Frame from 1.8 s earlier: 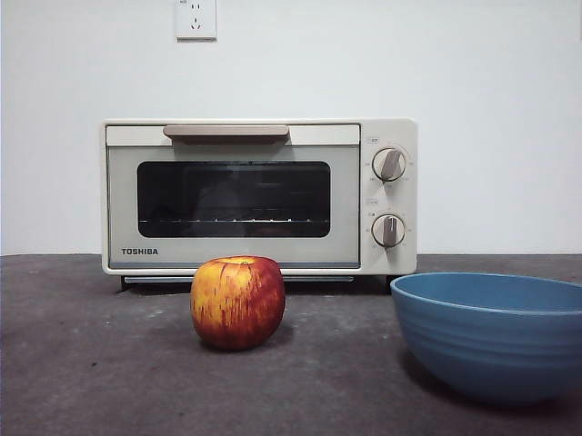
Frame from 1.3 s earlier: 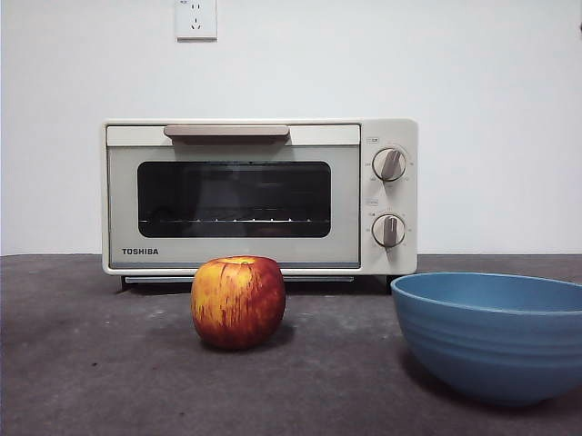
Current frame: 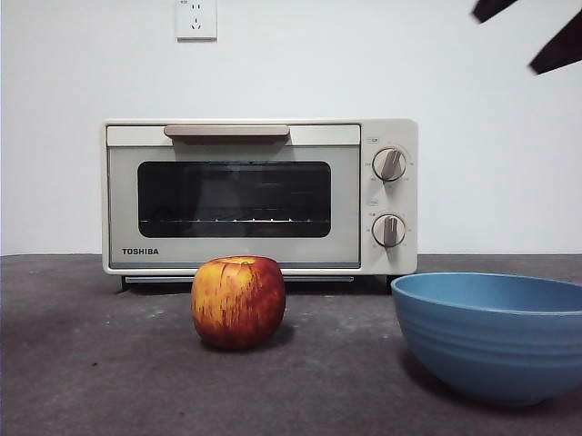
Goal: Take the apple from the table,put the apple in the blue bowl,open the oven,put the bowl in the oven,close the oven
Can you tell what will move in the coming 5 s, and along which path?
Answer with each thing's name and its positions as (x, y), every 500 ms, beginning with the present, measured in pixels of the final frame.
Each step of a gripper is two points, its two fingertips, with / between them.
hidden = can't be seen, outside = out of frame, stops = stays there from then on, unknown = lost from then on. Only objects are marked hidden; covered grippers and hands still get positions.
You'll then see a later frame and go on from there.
red and yellow apple: (238, 302) (238, 302) (238, 302) (239, 301) (266, 229) (374, 162) (475, 244) (485, 299) (493, 317) stops
left gripper: outside outside outside outside outside outside outside outside outside (126, 46)/(131, 39) (169, 81)/(173, 74)
right gripper: (476, 19)/(533, 71) (298, 116)/(363, 155) (196, 242)/(271, 255) (188, 297)/(276, 292) (218, 249)/(302, 248) (323, 183)/(413, 184) (426, 278)/(525, 269) (443, 330)/(547, 330) (452, 217)/(530, 211) outside outside

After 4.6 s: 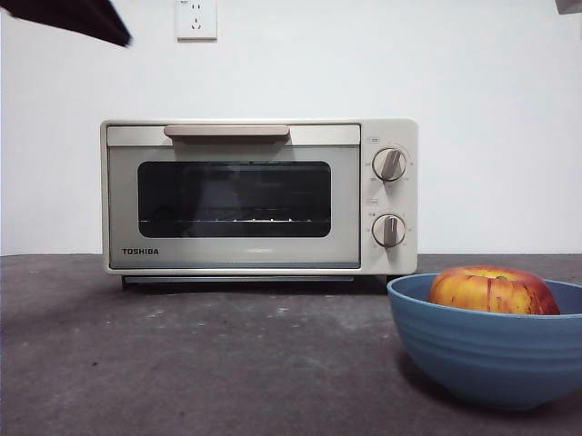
red and yellow apple: (495, 320) (495, 320) (495, 320) (495, 320) (495, 320) (495, 320) (495, 320) (497, 320) (498, 318) (439, 260) (307, 171)
blue bowl: (494, 340) (494, 340) (494, 340) (494, 340) (494, 340) (494, 340) (494, 340) (496, 340) (497, 338) (440, 281) (311, 186)
oven door with window and handle: (234, 196) (234, 196) (234, 196) (234, 196) (226, 212) (218, 237) (214, 282) stops
left gripper: (126, 46)/(131, 39) (176, 86)/(180, 80) (198, 118)/(202, 112) (210, 128)/(214, 123) (198, 173)/(205, 170) (181, 204)/(189, 201) (162, 137)/(168, 133) outside outside outside outside
right gripper: outside outside outside outside outside outside outside outside (568, 328)/(580, 332) (506, 273)/(520, 280) (366, 179)/(374, 186)

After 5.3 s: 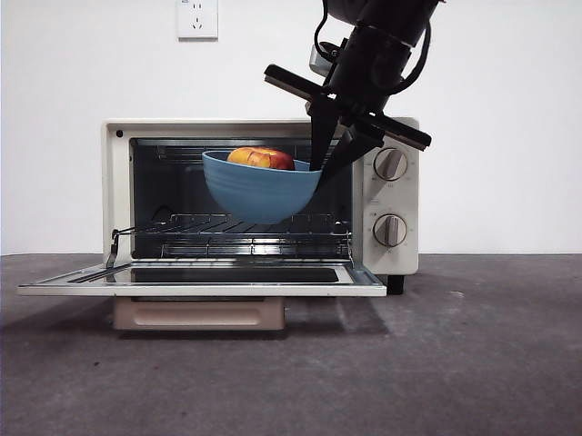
red and yellow apple: (260, 176) (259, 178) (261, 190) (257, 193) (257, 193) (257, 193) (257, 193) (260, 191) (262, 188) hidden hidden
blue bowl: (262, 186) (260, 186) (261, 198) (258, 201) (258, 201) (258, 201) (258, 201) (260, 198) (263, 191) stops
oven door with window and handle: (214, 282) (214, 282) (214, 282) (214, 282) (214, 282) (214, 282) (214, 282) (215, 275) (223, 231) (231, 196) (234, 196)
left gripper: outside outside outside outside outside (44, 204)/(48, 197) (59, 287)/(64, 280) (70, 297)/(75, 289) (96, 242)/(100, 235) (116, 184)/(120, 178) (114, 158)/(118, 151)
right gripper: (310, 184)/(316, 191) (303, 189)/(308, 195) (302, 190)/(312, 199) (302, 161)/(320, 173) (323, 98)/(345, 106) outside outside outside outside outside outside

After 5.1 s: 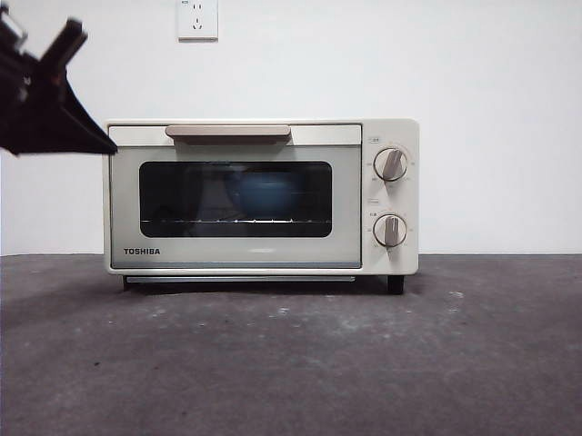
left gripper: (114, 154)/(117, 148) (83, 77)/(88, 70) (20, 35)/(27, 25) (16, 32)/(23, 22) (16, 31)/(24, 20) outside outside outside outside outside outside
right gripper: outside outside (466, 28)/(479, 40) (463, 10)/(472, 20) (465, 6)/(473, 16) stops

